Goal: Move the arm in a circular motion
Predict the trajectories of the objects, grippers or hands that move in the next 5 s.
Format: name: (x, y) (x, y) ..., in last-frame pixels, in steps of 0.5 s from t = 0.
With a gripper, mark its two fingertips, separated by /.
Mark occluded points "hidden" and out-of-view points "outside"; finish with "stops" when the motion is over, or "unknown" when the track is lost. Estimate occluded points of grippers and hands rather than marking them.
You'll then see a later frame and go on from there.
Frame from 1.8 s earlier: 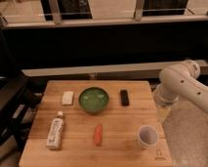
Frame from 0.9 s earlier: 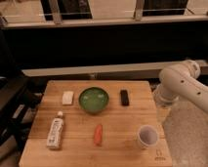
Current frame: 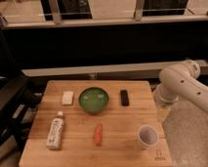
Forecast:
robot's right gripper: (160, 120)/(154, 97) (159, 121)/(152, 98) (141, 129)/(133, 104) (129, 132)/(120, 107) (119, 126)/(110, 102) (121, 115)/(112, 94) (110, 112)/(102, 92) (110, 104)/(102, 85) (119, 102)/(113, 86) (124, 107)/(120, 95) (121, 104)/(119, 99)

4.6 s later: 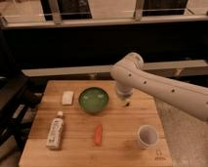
robot's right gripper: (124, 109)/(120, 96) (119, 103)/(118, 100) (110, 100)/(110, 99) (113, 98)/(113, 97) (113, 98)/(113, 97) (119, 100)/(119, 99) (122, 101)/(121, 100) (117, 103)/(116, 102) (121, 104)/(121, 103) stops

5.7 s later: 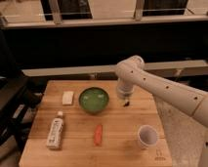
robot's right gripper: (120, 105)/(120, 103) (126, 105)/(125, 104) (124, 105)/(123, 104) (123, 103)/(122, 102) (123, 108)/(122, 106) (124, 106)/(123, 105) (123, 104)/(122, 103) (125, 105)/(124, 104) (124, 105)/(123, 104) (121, 104)/(120, 103) (126, 105)/(125, 104)

